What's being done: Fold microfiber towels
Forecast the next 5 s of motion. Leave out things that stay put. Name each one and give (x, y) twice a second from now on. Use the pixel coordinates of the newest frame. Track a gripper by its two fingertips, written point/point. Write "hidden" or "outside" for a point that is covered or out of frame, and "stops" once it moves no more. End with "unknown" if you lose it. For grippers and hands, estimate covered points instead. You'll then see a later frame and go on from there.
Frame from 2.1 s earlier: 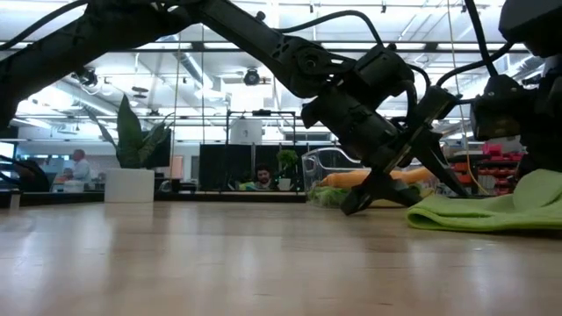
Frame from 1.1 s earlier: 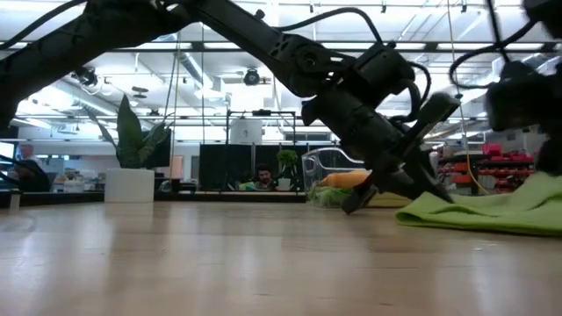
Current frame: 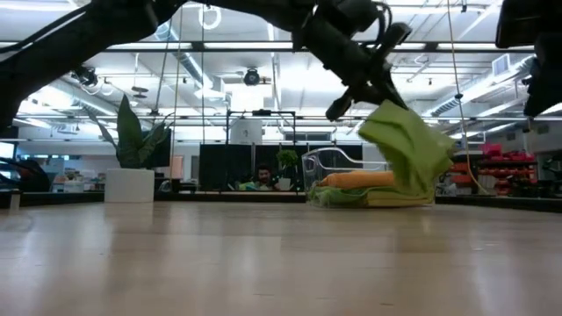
green microfiber towel: (408, 147) (401, 126) (362, 138) (369, 133) (384, 140) (397, 147) (406, 142) (388, 158) (370, 163) (365, 168) (365, 168)
robot's left gripper: (406, 109)/(407, 108) (393, 96)/(394, 95) (352, 117)/(353, 116) (359, 113)/(359, 112) (380, 106)/(380, 105) (404, 119)/(404, 119) (407, 117)/(407, 116) (378, 149)/(379, 149) (354, 159)/(355, 159) (344, 166)/(349, 163) (330, 163)/(337, 160)
robot's right gripper: (534, 114)/(534, 114) (501, 95)/(501, 96) (494, 98)/(494, 98) (493, 98)/(493, 98) (486, 94)/(486, 94) (486, 93)/(486, 94) (486, 93)/(486, 93) (489, 93)/(489, 94) (492, 94)/(492, 94) (499, 94)/(499, 95) (510, 94)/(510, 96)

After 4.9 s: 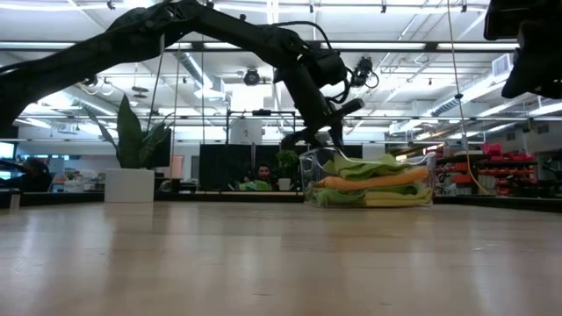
robot's left gripper: (337, 163)/(344, 160) (328, 153)/(335, 149) (334, 154)/(337, 153) (334, 173)/(335, 173) (338, 113)/(340, 112) outside outside outside outside outside outside
robot's right gripper: (508, 95)/(508, 96) (513, 93)/(513, 95) (494, 99)/(494, 100) (493, 100)/(493, 100) (492, 96)/(492, 97) outside outside outside outside outside outside

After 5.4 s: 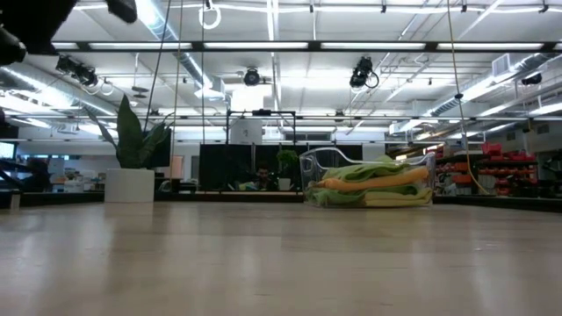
robot's left gripper: outside outside outside (144, 67)/(141, 63) outside outside outside outside (96, 22)/(90, 18) (98, 29)/(92, 26) (146, 52)/(145, 50)
robot's right gripper: outside outside outside outside (510, 9)/(507, 12) outside/(505, 1) (483, 14)/(481, 17) (456, 35)/(455, 37) (441, 70)/(440, 71) stops

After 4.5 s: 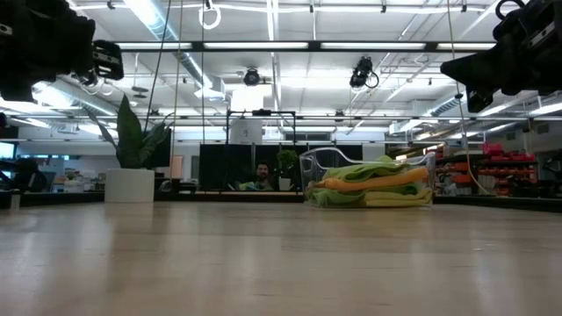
robot's left gripper: (98, 29)/(92, 26) (146, 52)/(145, 50) (158, 70)/(157, 68) (158, 93)/(158, 91) (156, 87)/(155, 85) (156, 81)/(154, 79) stops

